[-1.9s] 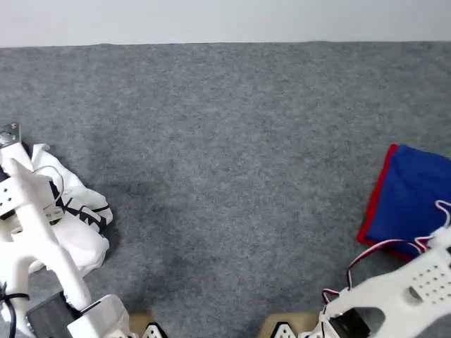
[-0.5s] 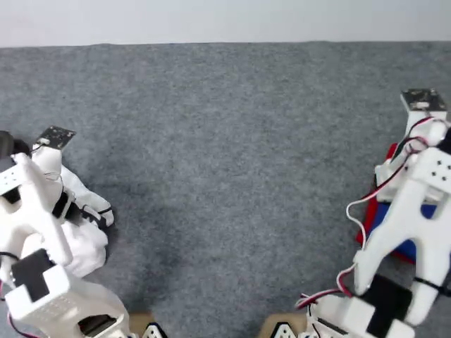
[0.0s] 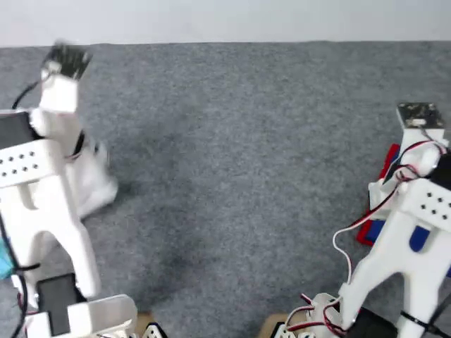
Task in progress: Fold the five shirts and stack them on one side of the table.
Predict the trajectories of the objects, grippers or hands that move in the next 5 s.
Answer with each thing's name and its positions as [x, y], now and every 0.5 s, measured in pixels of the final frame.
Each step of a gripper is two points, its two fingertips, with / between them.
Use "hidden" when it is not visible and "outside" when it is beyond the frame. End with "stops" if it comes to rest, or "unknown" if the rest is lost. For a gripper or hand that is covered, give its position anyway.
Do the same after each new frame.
white printed T-shirt: [67, 187] [236, 116] [183, 183] [161, 210] [161, 210] [158, 212] [156, 207] [179, 202] [196, 198] [199, 197] [201, 197]
left gripper: [79, 154]/[72, 149] [162, 67]/[155, 63] [103, 162]/[95, 156] [56, 212]/[41, 201] [40, 220]/[19, 206] [39, 220]/[18, 206] [24, 205]/[5, 192] [112, 188]/[96, 168] [192, 235]/[184, 210] [216, 265]/[211, 237] [183, 243]/[178, 224]
right gripper: [386, 199]/[400, 201] [366, 211]/[381, 214] [298, 212]/[312, 208] [261, 227]/[275, 220] [249, 243]/[267, 230] [247, 244]/[258, 236] [265, 194]/[272, 191] [301, 157]/[308, 155] [332, 153]/[339, 153] [335, 153]/[342, 153] [343, 155]/[350, 155]

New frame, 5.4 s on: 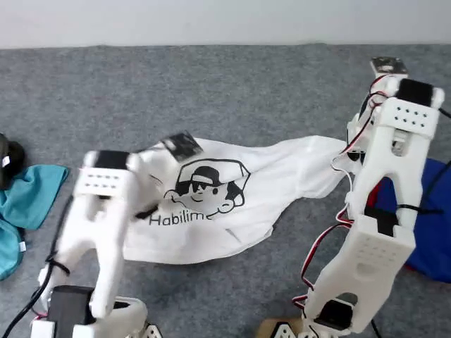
white printed T-shirt: [203, 196] [203, 196] [203, 195] [204, 193] [205, 192] [205, 191] [206, 190] [204, 191] [203, 191] [206, 188] [218, 170]
left gripper: [148, 215]/[141, 207] [211, 243]/[206, 222] [226, 252]/[218, 232] [209, 246]/[206, 237] [192, 246]/[189, 235] [182, 248]/[178, 234] [172, 249]/[168, 232] [199, 254]/[193, 232] [212, 257]/[206, 240] [196, 244]/[193, 236] [143, 177]/[138, 171]
right gripper: [352, 156]/[359, 156] [342, 154]/[349, 154] [339, 154]/[346, 154] [343, 154]/[351, 154] [350, 156]/[357, 156] [350, 156]/[357, 156] [350, 156]/[357, 156] [345, 155]/[352, 155] [342, 154]/[349, 154] [348, 148]/[355, 148] [370, 124]/[377, 123]

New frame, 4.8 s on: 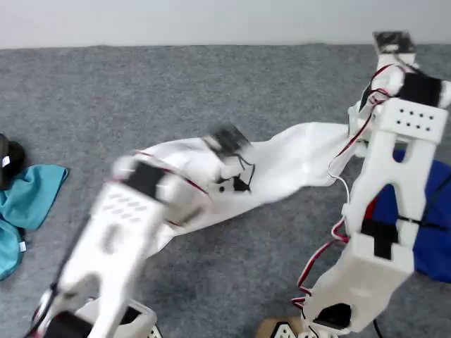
white printed T-shirt: [211, 183] [227, 149] [212, 193] [225, 209] [220, 201] [193, 214] [174, 229] [167, 232] stops
left gripper: [180, 223]/[177, 214] [87, 108]/[80, 106] [18, 163]/[17, 161] [2, 181]/[1, 178] [15, 152]/[7, 149] [54, 133]/[45, 129] [74, 145]/[67, 143] [59, 181]/[52, 179] [64, 195]/[57, 193] [68, 198]/[61, 195] [69, 198]/[62, 196]
right gripper: [357, 138]/[364, 138] [389, 103]/[396, 101] [438, 118]/[439, 117] [449, 120]/[450, 119] [440, 109]/[448, 108] [381, 103]/[405, 97] [319, 119]/[347, 107] [262, 148]/[285, 135] [209, 160]/[230, 148] [189, 173]/[209, 161] [183, 184]/[195, 176]

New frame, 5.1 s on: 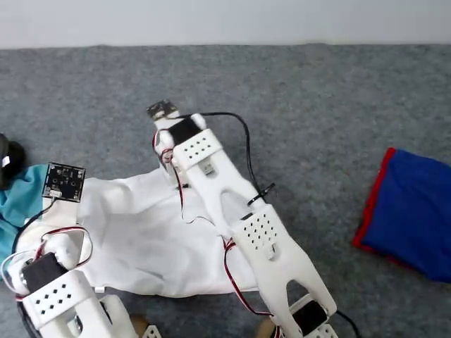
white printed T-shirt: [166, 232] [172, 227] [179, 221] [181, 218] [181, 218] [180, 218] [181, 215] [182, 212] [182, 213] [182, 213] [182, 209]
right gripper: [182, 186]/[192, 179] [199, 160]/[208, 155] [217, 134]/[225, 130] [219, 126]/[229, 121] [210, 130]/[223, 122] [202, 134]/[217, 124] [204, 131]/[217, 122] [208, 125]/[217, 120] [201, 141]/[217, 132] [198, 149]/[212, 140] [208, 137]/[215, 132]

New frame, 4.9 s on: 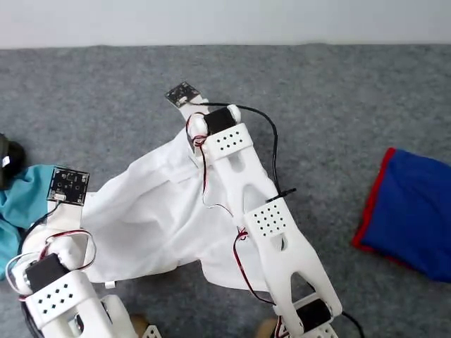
white printed T-shirt: [182, 213] [182, 194] [201, 203] [221, 212] [231, 210] [226, 199] [222, 185] [222, 149] [222, 135] [228, 160] [227, 172]
left gripper: [74, 201]/[67, 199] [44, 173]/[37, 171] [36, 167]/[27, 163] [27, 160]/[18, 154] [42, 148]/[32, 141] [87, 130]/[79, 125] [115, 103]/[108, 99] [117, 54]/[110, 50] [125, 51]/[118, 46] [132, 111]/[125, 106] [125, 145]/[118, 140]
right gripper: [200, 149]/[208, 144] [238, 86]/[246, 82] [311, 115]/[319, 111] [384, 143]/[393, 141] [397, 139]/[406, 136] [336, 99]/[344, 95] [307, 75]/[315, 70] [299, 48]/[307, 44] [298, 38]/[306, 34] [295, 78]/[302, 74] [291, 117]/[299, 113]

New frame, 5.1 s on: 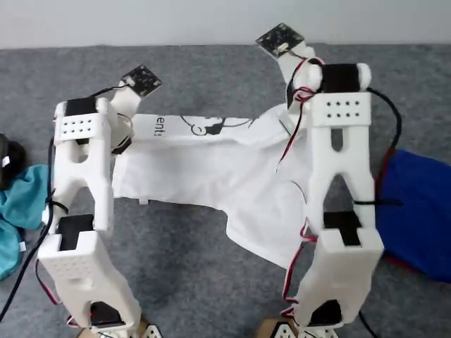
white printed T-shirt: [227, 173] [226, 180] [225, 184] [225, 187] [224, 190] [225, 188] [225, 184] [228, 179] stops
left gripper: [123, 150]/[116, 145] [118, 161]/[112, 156] [120, 165]/[111, 158] [123, 166]/[106, 154] [120, 150]/[99, 136] [119, 134]/[98, 120] [131, 141]/[111, 128] [139, 143]/[121, 130] [145, 148]/[130, 136] [146, 138]/[131, 128] [148, 136]/[131, 125]
right gripper: [290, 124]/[298, 120] [285, 186]/[293, 182] [283, 237]/[292, 231] [282, 237]/[296, 227] [280, 212]/[301, 198] [281, 179]/[301, 168] [282, 148]/[300, 139] [284, 136]/[302, 128] [287, 124]/[305, 117] [290, 115]/[309, 108] [290, 115]/[309, 108]

